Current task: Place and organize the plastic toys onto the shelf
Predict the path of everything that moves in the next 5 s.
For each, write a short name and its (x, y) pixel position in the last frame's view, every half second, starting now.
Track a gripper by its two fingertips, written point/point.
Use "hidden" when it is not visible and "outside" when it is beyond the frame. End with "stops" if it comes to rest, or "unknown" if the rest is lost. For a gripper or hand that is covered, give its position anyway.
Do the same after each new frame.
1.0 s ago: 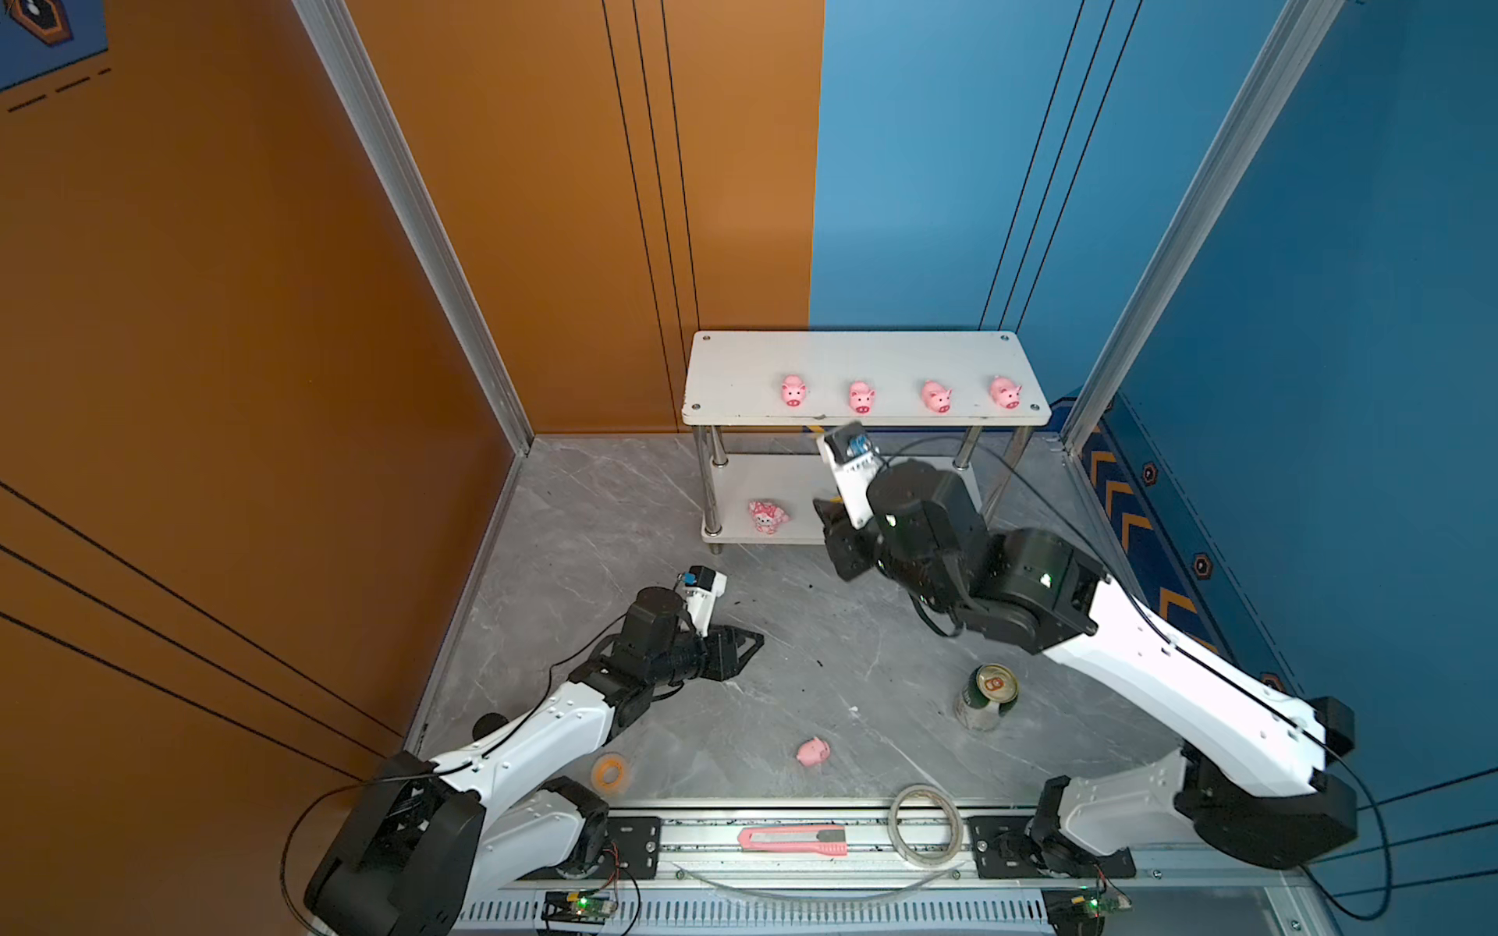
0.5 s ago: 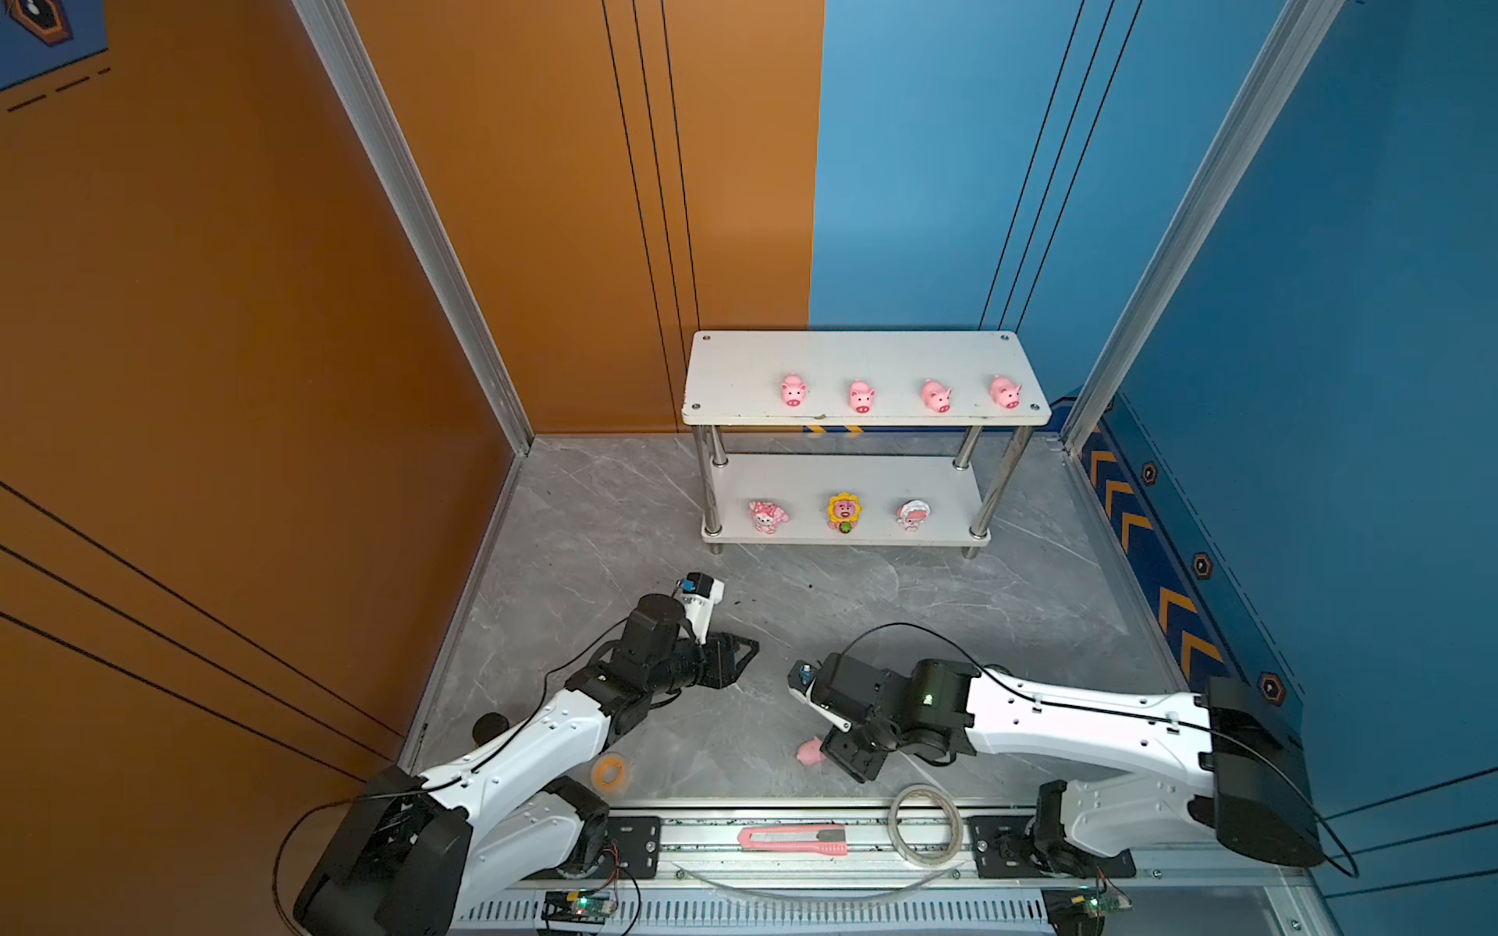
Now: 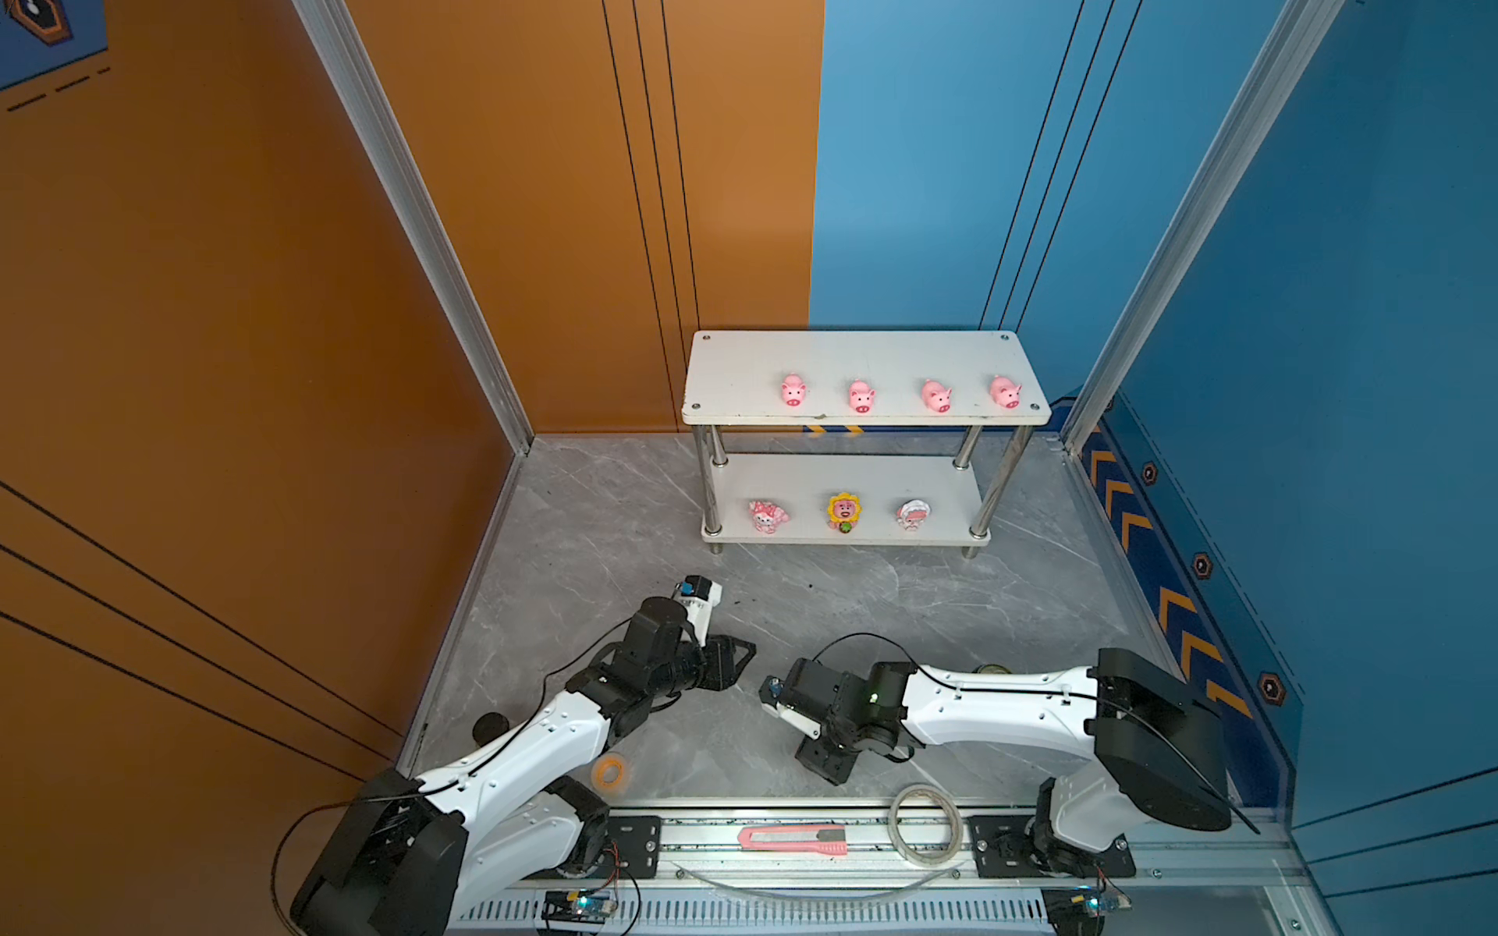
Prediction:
pink toy pig: hidden hidden hidden hidden (808, 648) hidden hidden hidden (726, 395) hidden hidden
robot's left gripper: (736, 648)/(755, 650) (735, 652)/(755, 654) (732, 646)/(752, 649) (734, 654)/(755, 657) (774, 664)/(800, 673) (796, 649)/(826, 658) (804, 647)/(825, 653) (800, 626)/(818, 635) (740, 461)/(764, 467) (732, 382)/(752, 387) (739, 388)/(757, 392)
robot's right gripper: (808, 766)/(824, 734) (796, 741)/(801, 734) (796, 667)/(801, 664) (789, 647)/(822, 644) (860, 613)/(896, 617) (928, 610)/(965, 621) stops

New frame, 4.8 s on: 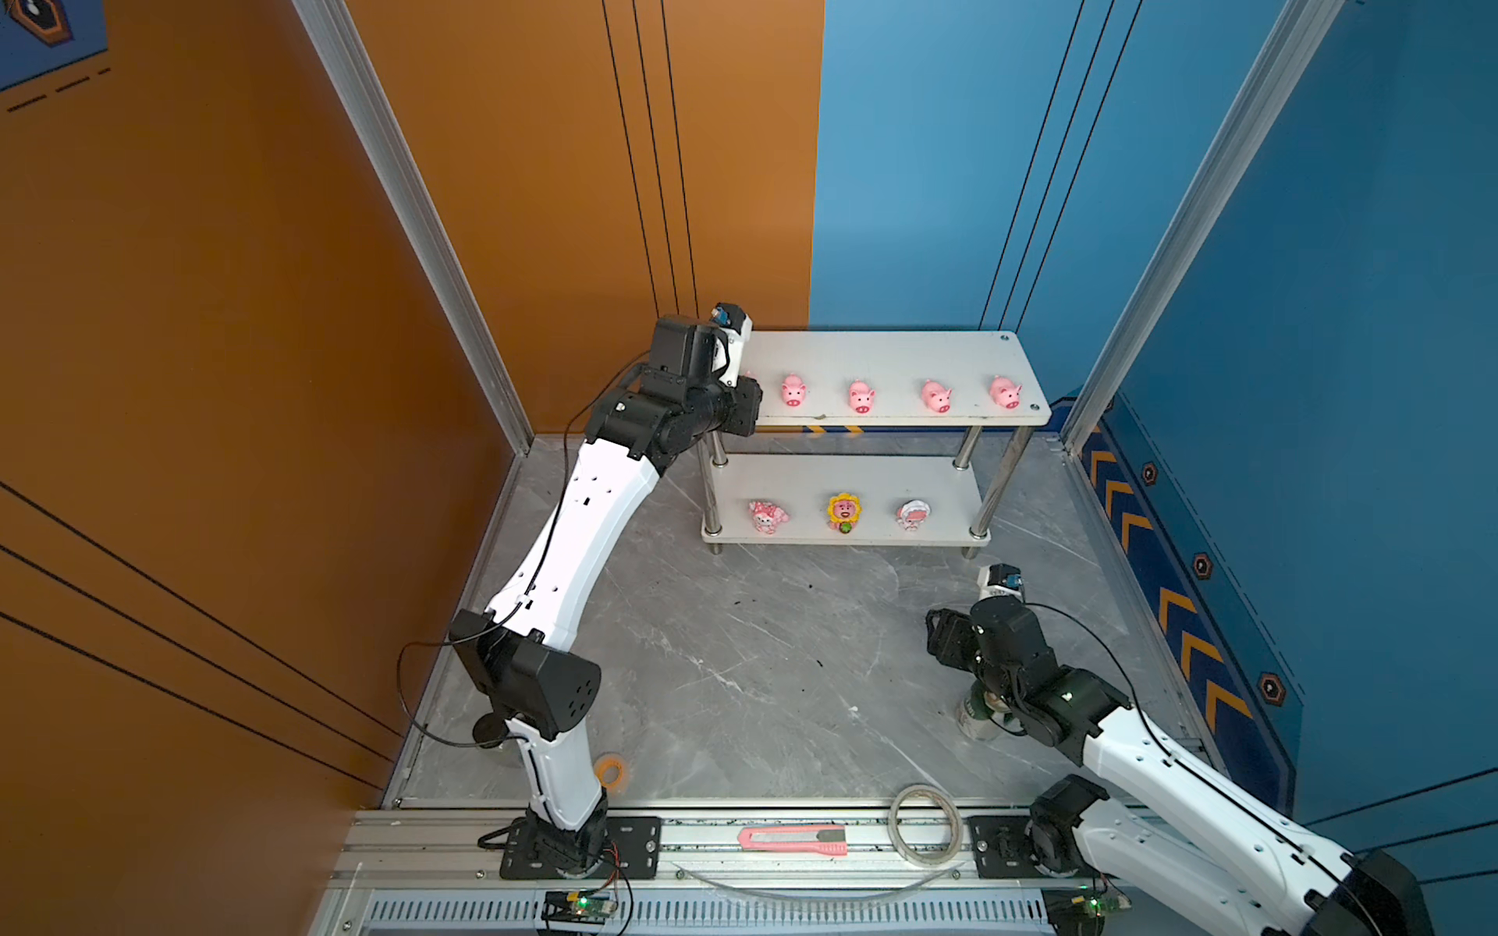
robot's left gripper: (741, 390)/(759, 394) (738, 388)/(756, 392) (729, 389)/(756, 396) (722, 384)/(759, 393) (708, 369)/(750, 379) (664, 409)/(721, 425) (673, 508)/(733, 528) (639, 552)/(696, 565) (598, 576)/(657, 582) (606, 575)/(663, 584) (599, 567)/(654, 573)
robot's right gripper: (928, 617)/(963, 627) (930, 619)/(965, 629) (929, 618)/(965, 629) (929, 618)/(965, 629) (929, 622)/(967, 632) (956, 569)/(1004, 578) (1028, 566)/(1092, 593) (1010, 594)/(1072, 614) (993, 571)/(1053, 586) (1001, 563)/(1062, 579) (975, 565)/(1033, 573)

